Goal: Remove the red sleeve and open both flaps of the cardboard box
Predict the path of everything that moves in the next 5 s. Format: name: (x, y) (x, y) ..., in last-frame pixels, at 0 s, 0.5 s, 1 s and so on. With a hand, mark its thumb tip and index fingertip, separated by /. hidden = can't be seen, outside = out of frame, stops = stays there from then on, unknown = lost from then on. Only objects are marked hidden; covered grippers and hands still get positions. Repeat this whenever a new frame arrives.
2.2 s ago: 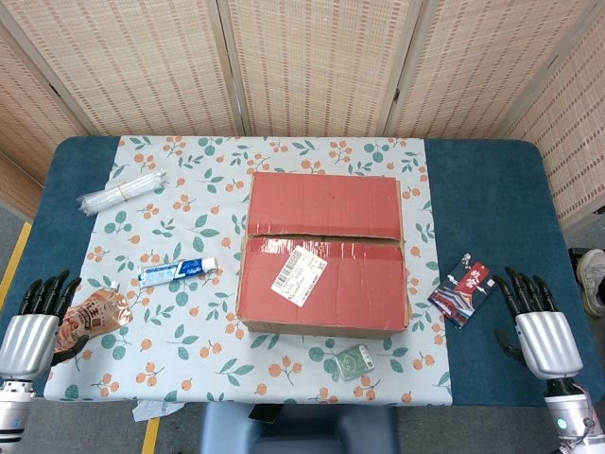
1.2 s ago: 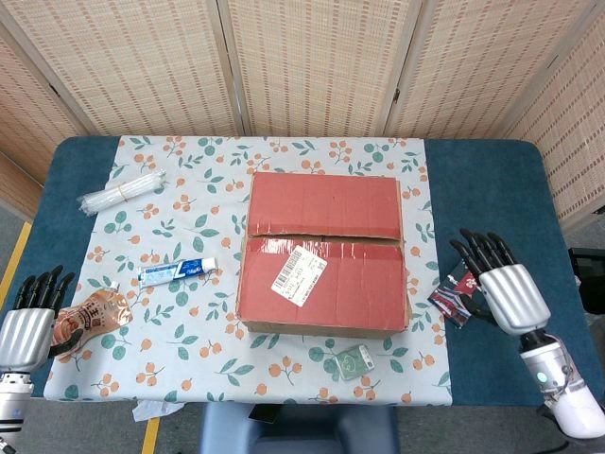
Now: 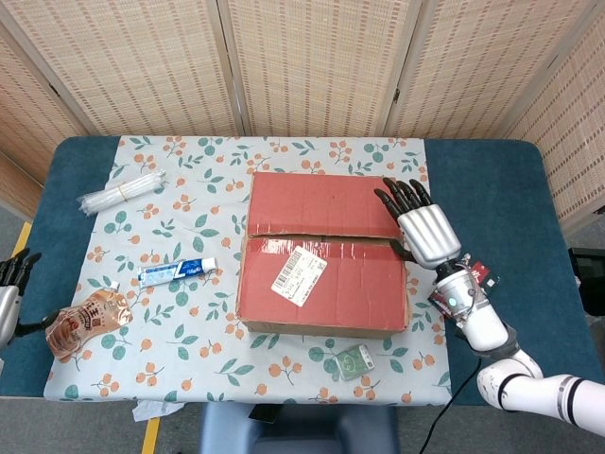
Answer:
left robot hand: (58, 313)/(40, 254) (55, 313)/(34, 254) (54, 313)/(34, 254) (51, 310)/(29, 253) (46, 310)/(24, 253) (45, 311)/(23, 254) stops
right robot hand: (391, 241)/(375, 190) (383, 242)/(365, 193) (381, 230)/(359, 169) (373, 176)/(362, 118) (374, 145)/(366, 88) (372, 165)/(363, 109) (378, 216)/(369, 166) (381, 241)/(377, 215) (388, 251)/(370, 237) stops

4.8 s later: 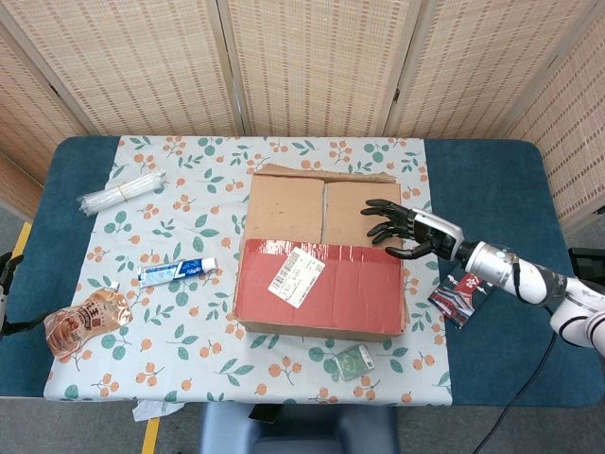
red-topped cardboard box: (321, 255) (321, 255) (321, 255) (319, 258) (322, 263) (324, 265) (324, 267) (322, 273) stops
right robot hand: (386, 249)/(368, 235) (385, 263)/(365, 248) (394, 276)/(372, 253) (391, 332)/(368, 294) (391, 371)/(368, 327) (386, 391)/(365, 341) (376, 400)/(355, 350) (369, 379)/(349, 333) (353, 309)/(335, 279) (321, 271)/(324, 258) (309, 268)/(319, 259)

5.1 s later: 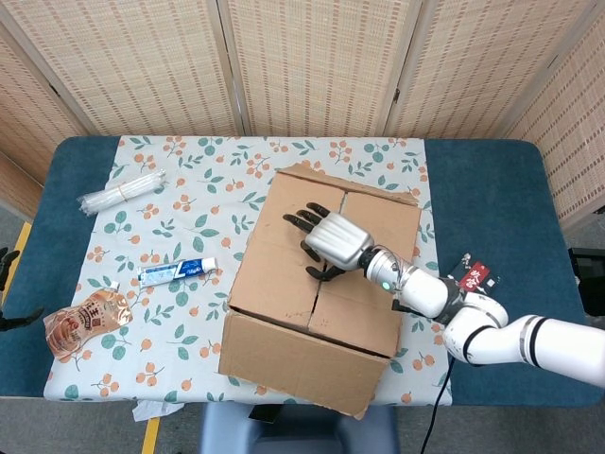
left robot hand: (43, 308)/(19, 252) (41, 309)/(16, 252) (40, 309)/(14, 252) (41, 309)/(16, 252) (43, 310)/(21, 252) (48, 308)/(26, 251) (54, 309)/(33, 251) (72, 290)/(66, 243) (111, 247)/(132, 229) (184, 234)/(208, 239) (258, 253)/(275, 257)
right robot hand: (307, 269)/(318, 260) (302, 269)/(314, 261) (315, 268)/(325, 266) (325, 263)/(334, 255) (344, 256)/(354, 253) (396, 270)/(410, 267) (449, 291)/(463, 287) (488, 294)/(497, 282) (520, 281)/(516, 256) (554, 281)/(548, 254) (583, 284)/(579, 255)

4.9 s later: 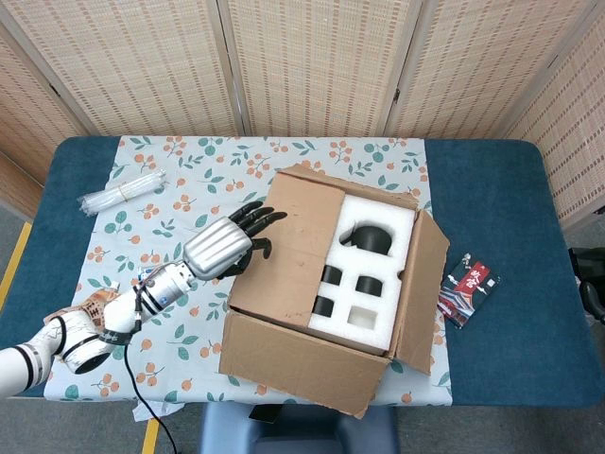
left robot hand: (249, 253)/(267, 257) (294, 254)/(308, 257) (315, 253)/(328, 256) (321, 254)/(332, 255) (318, 253)/(327, 255) (315, 248)/(323, 248) (311, 238)/(319, 235) (296, 229)/(310, 219) (281, 215)/(293, 207) (253, 197)/(267, 186) (220, 180)/(234, 167)
right robot hand: (583, 284)/(579, 255) outside outside outside outside outside outside outside outside outside (578, 262)/(566, 236)

